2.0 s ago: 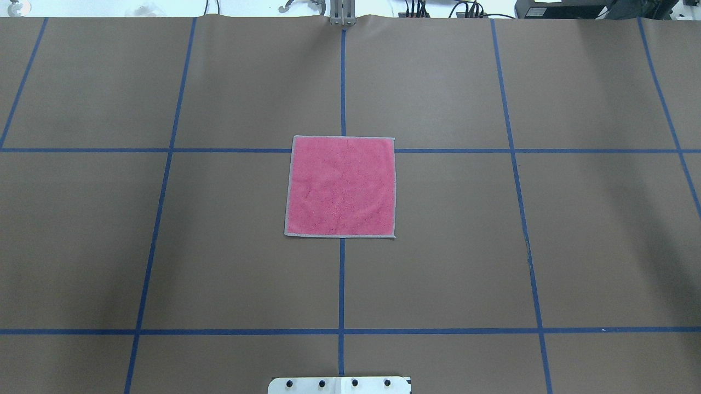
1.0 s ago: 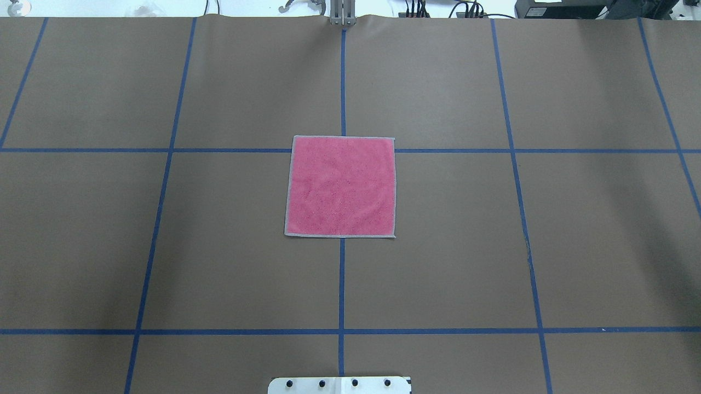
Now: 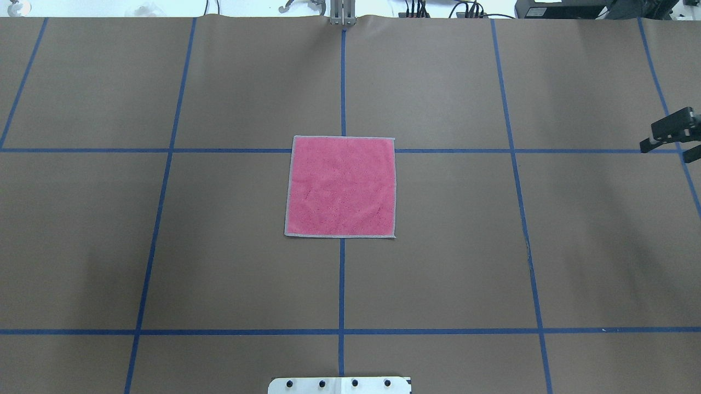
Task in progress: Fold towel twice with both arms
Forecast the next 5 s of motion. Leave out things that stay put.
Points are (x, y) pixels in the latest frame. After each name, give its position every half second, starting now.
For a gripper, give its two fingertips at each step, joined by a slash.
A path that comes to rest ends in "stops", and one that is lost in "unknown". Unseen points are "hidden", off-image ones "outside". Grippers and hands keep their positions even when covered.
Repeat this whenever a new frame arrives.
robot's left gripper: outside (15, 147)/(60, 132) (113, 149)/(156, 129) (172, 165)/(214, 145) (185, 173)/(227, 153) stops
robot's right gripper: (641, 150)/(681, 159) (529, 171)/(565, 192) (439, 194)/(472, 221) (386, 215)/(413, 242) (374, 215)/(397, 241) (378, 219)/(397, 241) (382, 221)/(399, 241) (382, 222)/(399, 241) (383, 225)/(396, 239) (389, 232)/(389, 232) (391, 229)/(391, 229)

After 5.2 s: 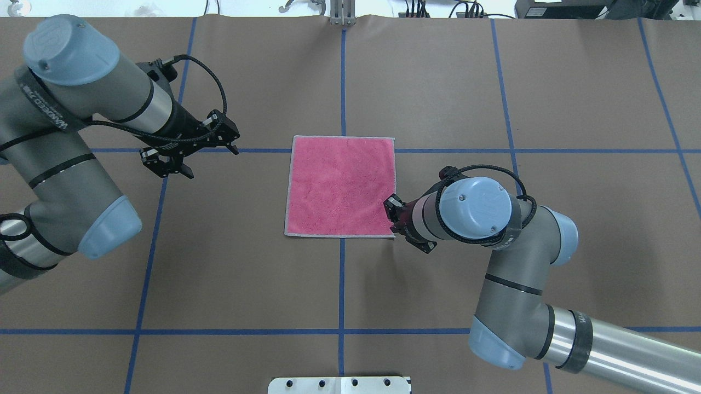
robot's left gripper: (195, 175)/(236, 153) (214, 183)/(254, 161) (214, 184)/(254, 162) (214, 183)/(254, 162) (215, 183)/(255, 161) (215, 183)/(255, 160) (216, 183)/(256, 160) (216, 183)/(256, 160) (217, 183)/(256, 160) (217, 184)/(256, 160) (233, 196)/(271, 171)
robot's right gripper: (395, 228)/(395, 228) (399, 233)/(399, 233) (386, 224)/(401, 241) (384, 223)/(401, 241) (385, 223)/(400, 240) (385, 226)/(397, 239) (385, 226)/(396, 239) (387, 230)/(392, 236) (390, 233)/(390, 233) (392, 234)/(392, 234) (402, 238)/(402, 238)

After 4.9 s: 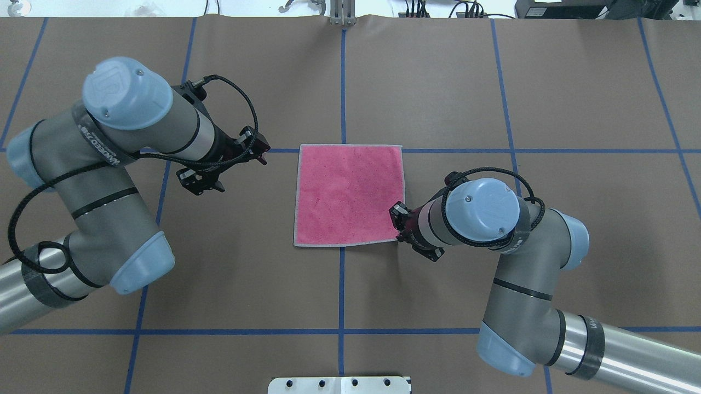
robot's left gripper: (225, 189)/(264, 164) (255, 229)/(291, 207) (282, 244)/(312, 226) (289, 246)/(310, 233) (292, 249)/(309, 239) stops

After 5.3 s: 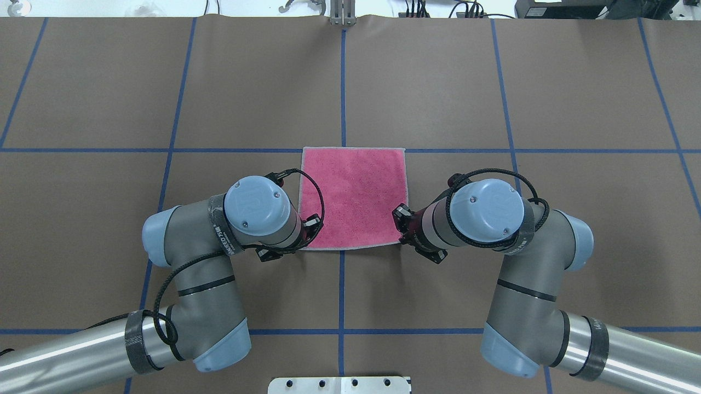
pink and grey towel: (353, 198) (353, 198) (353, 198) (353, 198) (354, 198) (356, 201) (358, 202) (359, 197) (358, 190) stops
robot's left gripper: (293, 250)/(305, 243) (293, 250)/(304, 244) (294, 250)/(303, 244) (298, 248)/(300, 246) (303, 245)/(304, 244) (307, 240)/(307, 240) (310, 247)/(310, 247) (304, 215)/(304, 215) (303, 184)/(303, 183) (301, 175)/(301, 175) (306, 166)/(306, 166)
robot's right gripper: (403, 239)/(404, 239) (404, 239)/(404, 239) (404, 239)/(404, 239) (404, 238)/(404, 238) (404, 236)/(405, 236) (408, 235)/(408, 235) (409, 241)/(410, 242) (412, 204)/(412, 204) (405, 175)/(405, 175) (402, 168)/(402, 168) (405, 168)/(405, 168)

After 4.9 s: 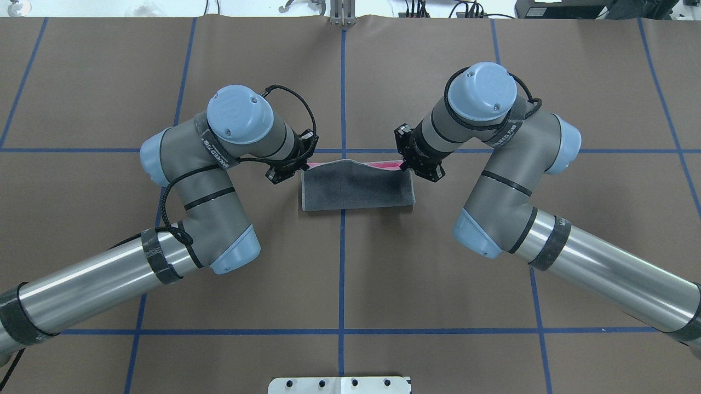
robot's left gripper: (304, 168)/(304, 167) (306, 165)/(306, 165) (305, 166)/(307, 165) (294, 176)/(317, 152) (292, 173)/(320, 143) (292, 172)/(320, 143) (293, 174)/(320, 144) (293, 174)/(320, 144) (293, 174)/(320, 144) (294, 173)/(321, 143) (297, 167)/(325, 135)
robot's right gripper: (404, 168)/(405, 168) (406, 168)/(406, 169) (402, 164)/(403, 166) (396, 150)/(409, 167) (406, 153)/(431, 184) (413, 184)/(429, 210) (412, 183)/(423, 205) (408, 184)/(418, 205) (404, 194)/(410, 207) (402, 203)/(402, 204) (393, 213)/(394, 214)

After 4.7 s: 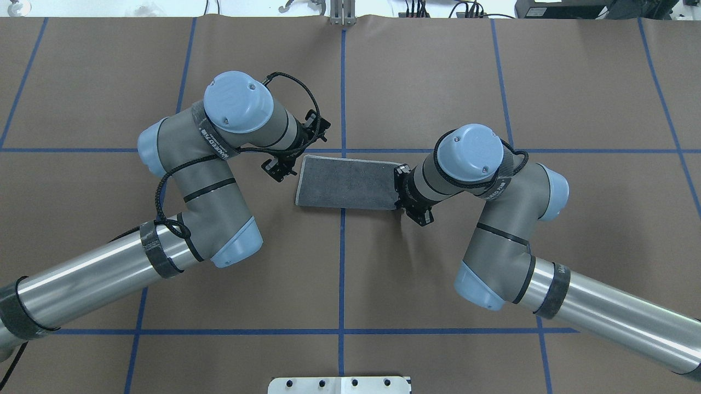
pink and grey towel: (352, 183) (349, 205) (344, 227) (335, 247) (332, 255) stops
robot's left gripper: (295, 171)/(322, 141) (299, 165)/(327, 133) (300, 165)/(328, 132) (300, 165)/(328, 132) (292, 173)/(321, 140) (280, 195)/(310, 161) (277, 252)/(307, 223) (287, 289)/(312, 268) (298, 304)/(317, 289) (309, 310)/(325, 297) (314, 312)/(329, 300)
robot's right gripper: (399, 205)/(400, 205) (386, 231)/(386, 232) (358, 266)/(359, 267) (340, 287)/(340, 288) (326, 286)/(329, 295) (344, 236)/(360, 277) (394, 170)/(417, 208) (410, 155)/(435, 189) stops

